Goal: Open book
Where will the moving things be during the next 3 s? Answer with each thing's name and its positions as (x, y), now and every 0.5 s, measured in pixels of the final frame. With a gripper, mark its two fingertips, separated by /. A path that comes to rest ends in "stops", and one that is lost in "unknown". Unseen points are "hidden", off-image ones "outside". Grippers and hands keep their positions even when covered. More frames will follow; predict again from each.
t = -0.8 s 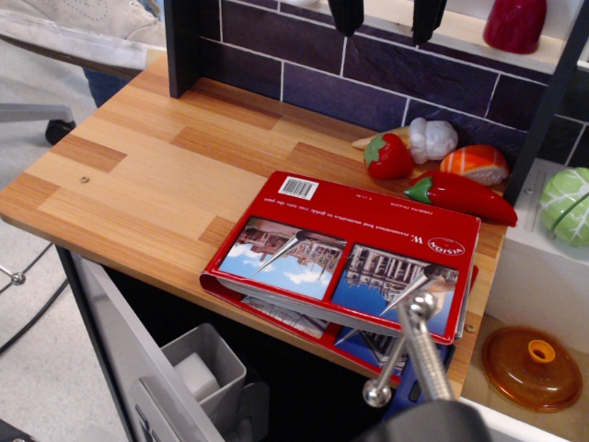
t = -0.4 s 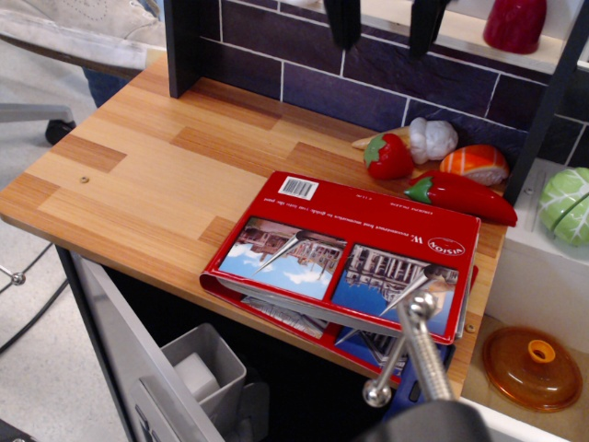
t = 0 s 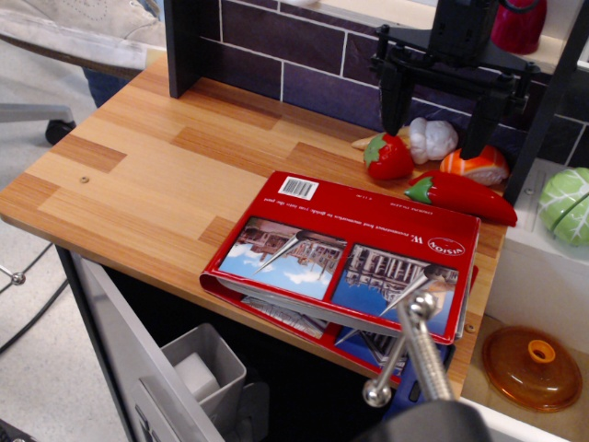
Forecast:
red spiral-bound book: (342, 265) (342, 265) (342, 265) (341, 265) (338, 264) (316, 247) (283, 219)
black robot gripper: (391, 134)/(467, 158) (424, 184)/(497, 211) (444, 228)/(511, 257) (429, 240)/(491, 274) (405, 226)/(468, 267) (310, 150)/(374, 191) (168, 44)/(226, 81)

